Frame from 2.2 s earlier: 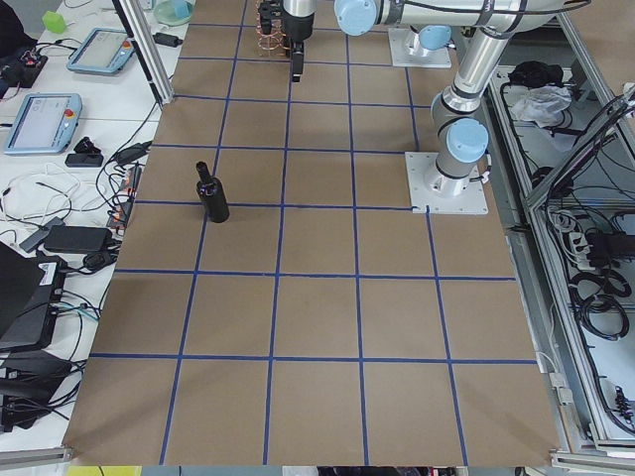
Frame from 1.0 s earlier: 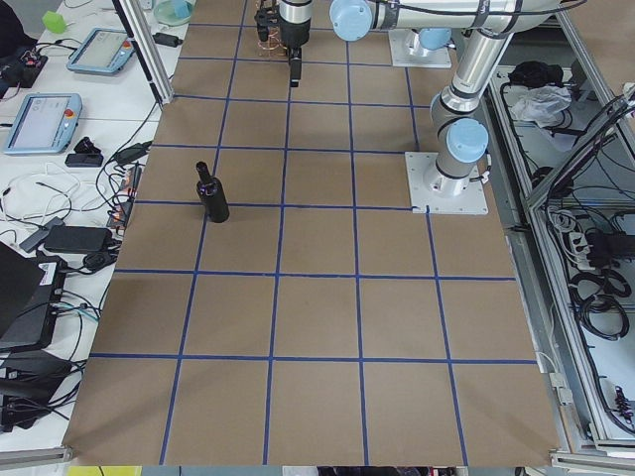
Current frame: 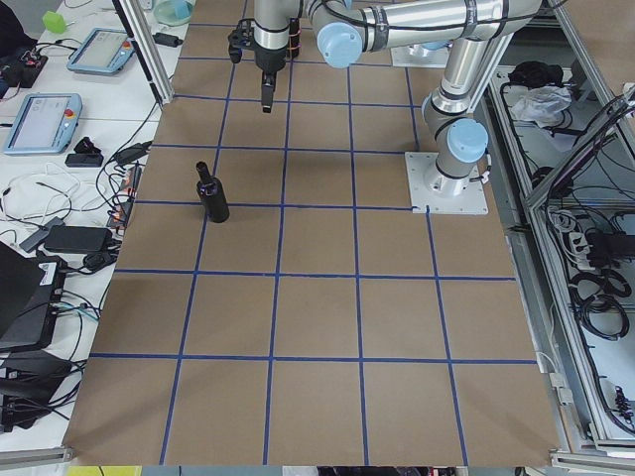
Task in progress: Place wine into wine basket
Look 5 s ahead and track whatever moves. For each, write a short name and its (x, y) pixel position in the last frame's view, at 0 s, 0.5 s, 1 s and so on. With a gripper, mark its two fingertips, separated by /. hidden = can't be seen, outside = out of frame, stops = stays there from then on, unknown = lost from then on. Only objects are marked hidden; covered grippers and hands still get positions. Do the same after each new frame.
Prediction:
dark wine bottle: (212, 196) (212, 196) (212, 196) (212, 196) (212, 196) (212, 196) (212, 196) (212, 196) (218, 181) (229, 151) (252, 114)
robot's left gripper: (262, 117)/(265, 95) (235, 144)/(241, 120) (211, 160)/(218, 137) (202, 171)/(210, 147) (197, 183)/(205, 159) (196, 186)/(203, 164) (198, 186)/(203, 167) (199, 184)/(204, 169) (205, 179)/(207, 171) (213, 150)/(214, 142) (243, 92)/(245, 84)

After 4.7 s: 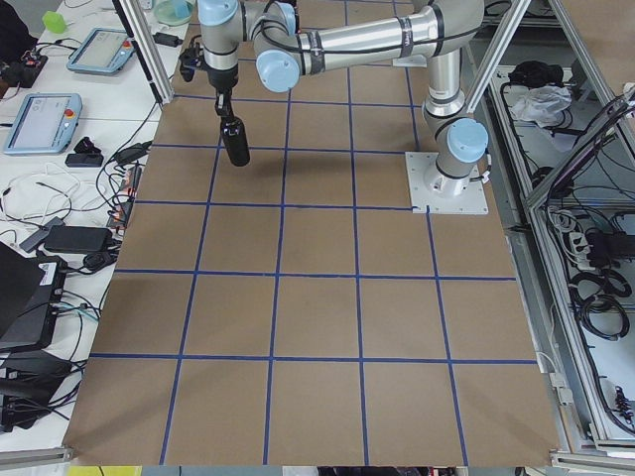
dark wine bottle: (234, 138) (265, 96) (280, 88) (292, 84) (300, 83) stops
robot's left gripper: (224, 123)/(225, 115) (258, 76)/(259, 68) (289, 59)/(291, 53) (296, 60)/(298, 54) (295, 65)/(297, 59) (296, 68)/(297, 62) (296, 67)/(298, 58) (284, 66)/(284, 46) (263, 72)/(261, 51) (254, 110)/(253, 87) (255, 127)/(254, 104)
robot's right gripper: outside outside outside outside outside outside outside outside (302, 15)/(304, 2) (298, 50)/(301, 36) (299, 63)/(303, 47)

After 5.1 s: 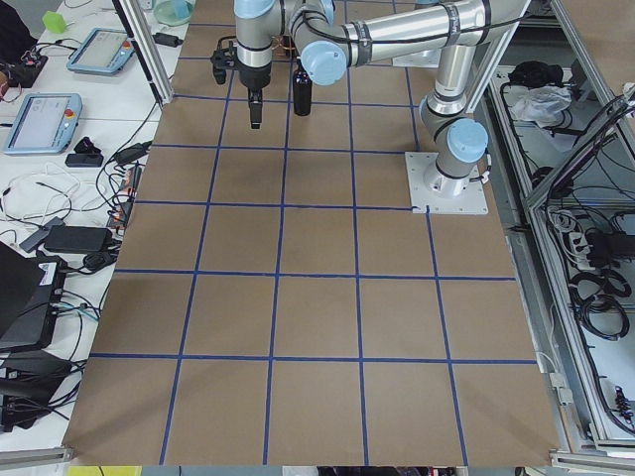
dark wine bottle: (302, 87) (302, 87) (302, 87) (302, 87) (302, 84) (310, 60) (317, 35) (324, 12) hidden hidden hidden
robot's left gripper: (256, 129)/(255, 105) (258, 131)/(257, 108) (259, 133)/(258, 109) (261, 137)/(260, 114) stops
robot's right gripper: (301, 66)/(305, 50) (303, 70)/(306, 54) (298, 69)/(301, 56) (300, 71)/(303, 59) (301, 71)/(303, 61) (304, 70)/(305, 64) (307, 40)/(308, 35) outside outside outside outside

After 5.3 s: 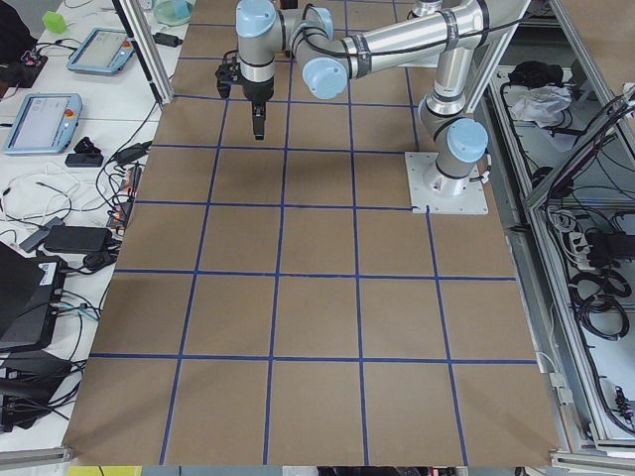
robot's left gripper: (260, 139)/(260, 115) (260, 139)/(260, 115) (260, 139)/(260, 115) (260, 138)/(260, 115) (260, 138)/(260, 114) (261, 138)/(261, 114) (263, 139)/(263, 116) (263, 133)/(264, 110) (268, 103)/(270, 81) (281, 82)/(283, 61) (290, 77)/(291, 56)

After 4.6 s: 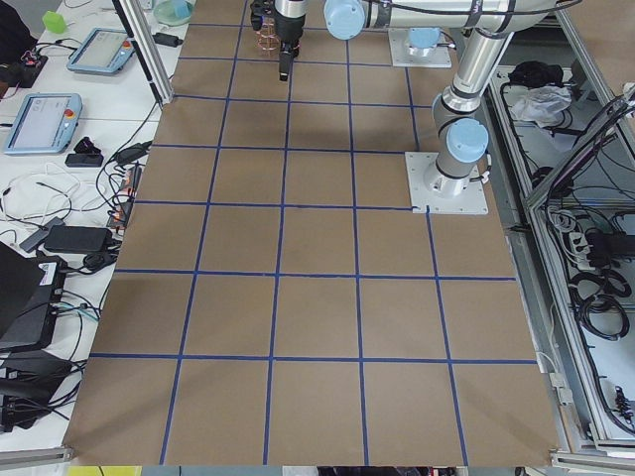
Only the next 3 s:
robot's left gripper: (283, 81)/(285, 60) (291, 77)/(292, 56) (298, 77)/(298, 57) stops

